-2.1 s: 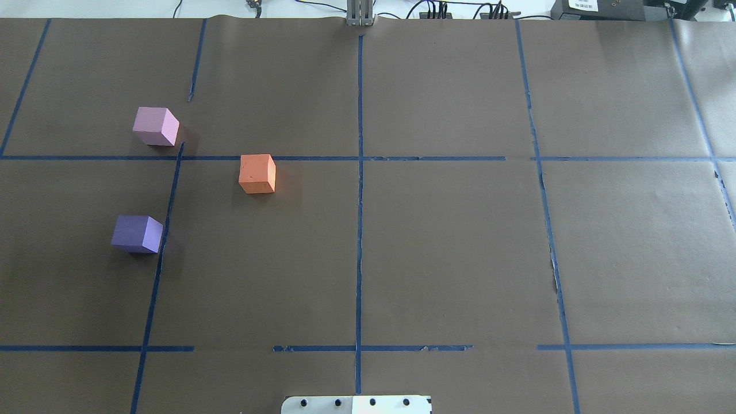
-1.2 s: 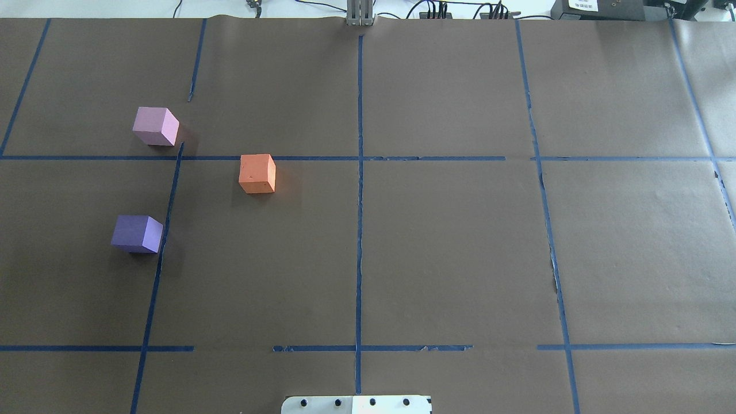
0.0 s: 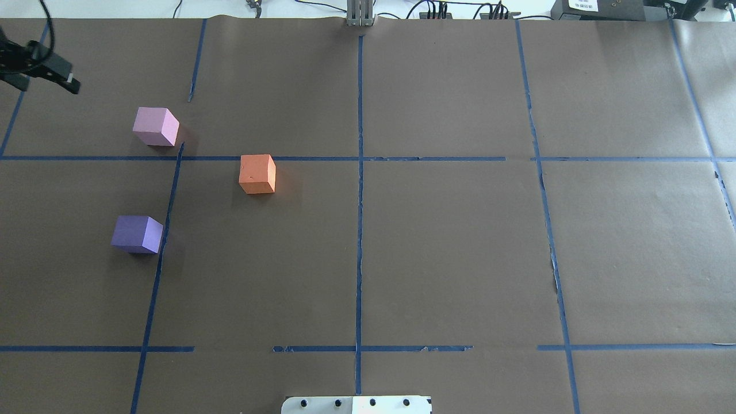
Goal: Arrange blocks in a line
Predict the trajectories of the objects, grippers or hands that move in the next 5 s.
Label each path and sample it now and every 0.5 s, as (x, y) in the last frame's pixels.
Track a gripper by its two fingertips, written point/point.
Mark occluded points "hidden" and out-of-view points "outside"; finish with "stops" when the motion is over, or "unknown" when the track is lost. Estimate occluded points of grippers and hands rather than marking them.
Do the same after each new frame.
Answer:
orange block: (258, 174) (258, 174) (258, 174) (258, 174) (258, 174) (258, 174) (258, 174) (236, 158) (179, 148) (133, 154) (131, 160)
robot's left gripper: (24, 87)/(72, 90) (145, 113)/(190, 118) (196, 141)/(237, 148) (224, 161)/(265, 166) (230, 166)/(271, 166) (235, 174)/(275, 174) (242, 176)/(271, 177) (241, 165)/(264, 164) (160, 147)/(184, 148) (109, 162)/(133, 164) (119, 161)/(143, 162)

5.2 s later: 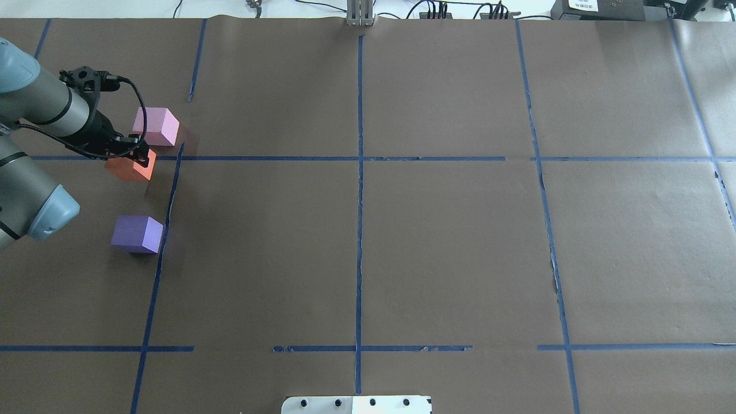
orange block: (130, 162) (136, 167) (141, 171) stops
robot's left gripper: (123, 163)/(145, 164) (129, 169)/(151, 170) (133, 173)/(155, 173) (134, 173)/(156, 174) (133, 174)/(157, 175) (127, 165)/(165, 166) (89, 124)/(134, 121) (33, 94)/(79, 100) outside outside outside

